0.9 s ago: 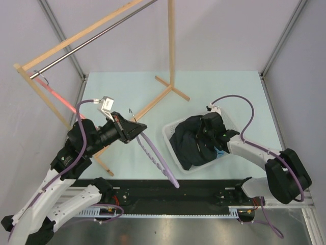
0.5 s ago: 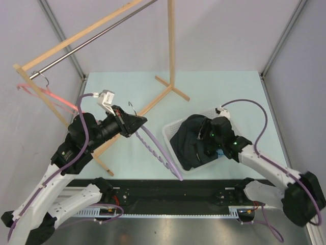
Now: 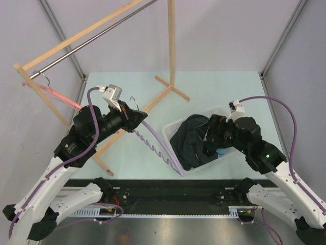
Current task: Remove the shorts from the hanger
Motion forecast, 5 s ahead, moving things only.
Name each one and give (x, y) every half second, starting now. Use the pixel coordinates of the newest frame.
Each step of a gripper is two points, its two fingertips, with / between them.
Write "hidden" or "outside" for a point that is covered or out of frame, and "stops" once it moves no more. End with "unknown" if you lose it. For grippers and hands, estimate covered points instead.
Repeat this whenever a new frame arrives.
purple hanger: (146, 133) (144, 126) (142, 122) (157, 116) (168, 89) (141, 63) (116, 64) (92, 83) (76, 101) (76, 100) (77, 107)
pink hanger: (65, 103) (59, 101) (55, 102) (58, 100) (66, 105) (69, 109) (67, 112) (65, 114) (68, 112) (69, 108) (66, 112)
robot's left gripper: (146, 113)/(146, 113) (147, 107)/(147, 107) (144, 103)/(144, 103) (136, 100)/(150, 105) (107, 112)/(117, 125) (87, 136)/(98, 146) (82, 146)/(93, 153) (79, 147)/(90, 153) (78, 147)/(89, 153) (83, 146)/(95, 152) (93, 149)/(104, 154)
robot's right gripper: (195, 129)/(209, 130) (170, 145)/(180, 135) (167, 152)/(168, 151) (178, 143)/(180, 142) (184, 117)/(186, 117) (160, 92)/(161, 91) (137, 87)/(139, 87) (118, 108)/(119, 107) (100, 133)/(101, 131) (110, 139)/(121, 127) (129, 148)/(143, 135)

